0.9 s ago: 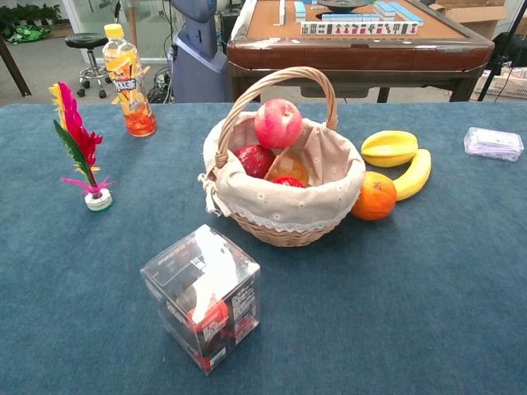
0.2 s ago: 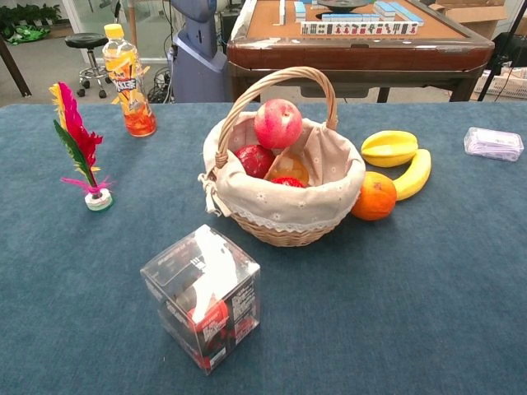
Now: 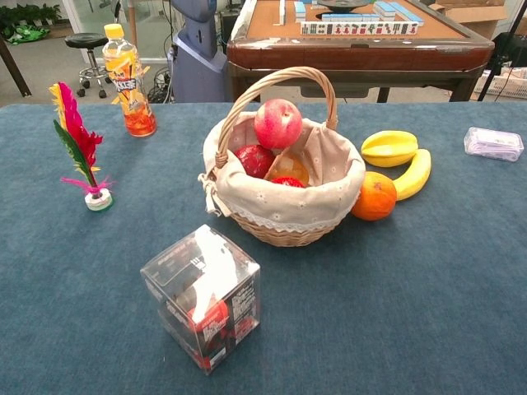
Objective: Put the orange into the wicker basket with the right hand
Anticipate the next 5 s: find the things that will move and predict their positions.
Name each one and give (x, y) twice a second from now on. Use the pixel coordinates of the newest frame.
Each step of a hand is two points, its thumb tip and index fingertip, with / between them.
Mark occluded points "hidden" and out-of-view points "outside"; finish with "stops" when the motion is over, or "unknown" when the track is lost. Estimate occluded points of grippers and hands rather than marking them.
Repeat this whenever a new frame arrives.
orange: (372, 196) (372, 196) (372, 196) (372, 196) (373, 195) (396, 172) (420, 135) (371, 137) (335, 144) (319, 165) (321, 168)
right robot hand: outside (488, 205)/(434, 128) (423, 205)/(388, 141) (392, 213)/(364, 159) (385, 210)/(366, 166) (411, 189)/(387, 144) (440, 157)/(409, 103) (390, 161)/(360, 103) (353, 167)/(325, 110) (341, 165)/(310, 100) (411, 157)/(371, 91)

